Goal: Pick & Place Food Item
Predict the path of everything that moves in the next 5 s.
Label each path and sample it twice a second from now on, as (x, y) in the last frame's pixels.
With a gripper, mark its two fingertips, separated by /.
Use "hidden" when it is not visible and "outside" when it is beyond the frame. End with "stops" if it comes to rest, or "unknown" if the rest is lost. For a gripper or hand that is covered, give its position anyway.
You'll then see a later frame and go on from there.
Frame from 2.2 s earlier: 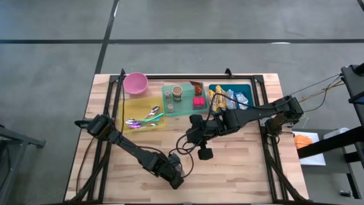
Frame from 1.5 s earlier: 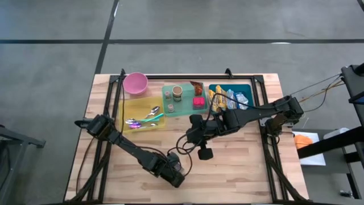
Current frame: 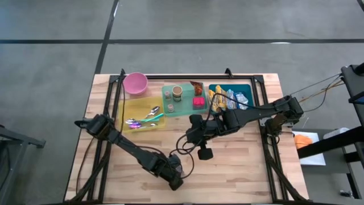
clear container with pink lid: (175, 162) (168, 158) (160, 154) (155, 150) (158, 149) (160, 149) (160, 150) stops
robot's left gripper: (172, 169)/(178, 178) (170, 168)/(177, 177) (160, 161)/(169, 167) (152, 155)/(161, 159) (153, 155)/(162, 159) (155, 151)/(164, 155) (156, 150)/(164, 155) (157, 149)/(165, 156) (158, 154)/(165, 161) (162, 154)/(168, 162) (160, 152)/(165, 159)
robot's right gripper: (188, 143)/(188, 143) (188, 143)/(188, 143) (183, 143)/(183, 143) (180, 143)/(180, 143) (179, 143)/(179, 143) (179, 143)/(179, 143) (179, 143)/(179, 143) (179, 143)/(179, 143) (179, 143)/(179, 143) (179, 143)/(179, 143) (178, 146)/(178, 146)

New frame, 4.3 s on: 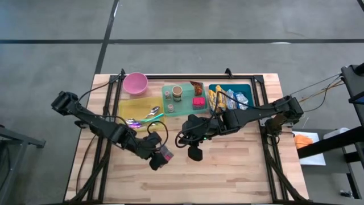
robot's left gripper: (162, 155)/(168, 163) (161, 152)/(166, 159) (160, 152)/(165, 159) (159, 152)/(165, 159) (159, 152)/(164, 160) (157, 153)/(163, 160) stops
robot's right gripper: (179, 143)/(179, 143) (178, 144)/(178, 144) (178, 148)/(178, 148) (179, 152)/(179, 152) (182, 164)/(182, 164) (179, 176)/(178, 176) (178, 181)/(178, 181) (180, 182)/(180, 181) (181, 182)/(181, 181) (181, 186)/(179, 176) (179, 172)/(177, 161)

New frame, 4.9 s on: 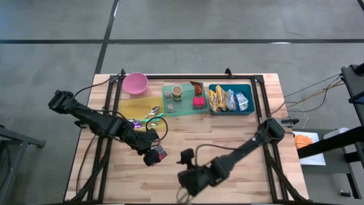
robot's right gripper: (180, 176)/(177, 164) (174, 168)/(171, 160) (166, 162)/(163, 154) (163, 158)/(159, 151) (166, 159)/(161, 151) (164, 158)/(159, 152) (163, 158)/(158, 152) (163, 158)/(159, 153) (165, 158)/(162, 152) (165, 163)/(163, 155) (165, 163)/(163, 156)

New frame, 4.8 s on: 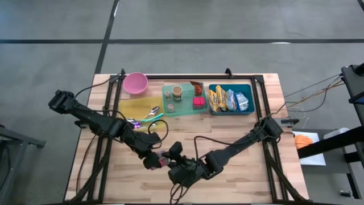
clear container with pink lid: (160, 159) (160, 159) (160, 159) (160, 160) (160, 161) (160, 162) (160, 161) (163, 161) (167, 164) (176, 166) (182, 169)
robot's left gripper: (156, 160)/(161, 167) (157, 160)/(161, 167) (157, 160)/(161, 167) (157, 160)/(162, 167) (158, 159)/(161, 169) (156, 161)/(158, 172) (156, 162)/(154, 175) (159, 160)/(154, 175) (159, 160)/(154, 175) (164, 160)/(157, 175) (165, 157)/(159, 173)
robot's right gripper: (165, 163)/(163, 156) (165, 164)/(163, 156) (165, 164)/(163, 156) (165, 164)/(163, 156) (165, 164)/(163, 156) (165, 164)/(164, 156) (167, 163)/(166, 154) (168, 165)/(168, 155) (171, 168)/(172, 158) (181, 172)/(182, 162) (188, 178)/(188, 168)

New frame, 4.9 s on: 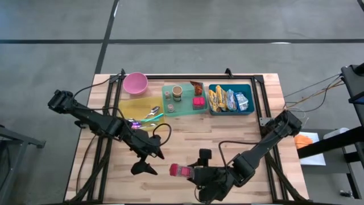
clear container with pink lid: (182, 171) (181, 164) (179, 159) (176, 162) (172, 161) (171, 163) (172, 162) (175, 144) (178, 123) (182, 101) (183, 101)
robot's left gripper: (164, 159)/(157, 175) (168, 151)/(164, 167) (170, 149)/(163, 167) (174, 151)/(166, 170) (176, 154)/(167, 172) (177, 159)/(169, 174) (175, 161)/(171, 169) (177, 145)/(175, 154) (176, 113)/(177, 118) (179, 100)/(181, 107) (178, 97)/(178, 104)
robot's right gripper: (187, 177)/(188, 166) (183, 175)/(184, 164) (182, 167)/(185, 158) (179, 169)/(181, 159) (176, 168)/(178, 158) (174, 170)/(176, 160) (175, 171)/(176, 161) (182, 169)/(186, 153) (190, 169)/(193, 153) stops

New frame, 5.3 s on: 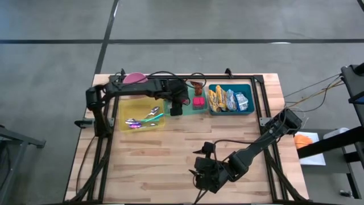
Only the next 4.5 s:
clear container with pink lid: (184, 101) (183, 105) (182, 107) stops
robot's left gripper: (181, 97)/(182, 103) (181, 101)/(181, 108) (179, 105)/(178, 111) (179, 102)/(178, 114) (180, 103)/(178, 116) (181, 100)/(180, 114) (176, 101)/(175, 115) (169, 107)/(167, 121) (160, 115)/(157, 128) (154, 133)/(144, 148)
robot's right gripper: (189, 169)/(193, 153) (190, 169)/(193, 153) (190, 169)/(193, 153) (190, 169)/(193, 153) (190, 169)/(193, 153) (189, 169)/(193, 153) (189, 169)/(193, 153) (189, 169)/(192, 153) (196, 162)/(200, 145) (219, 168)/(213, 150)

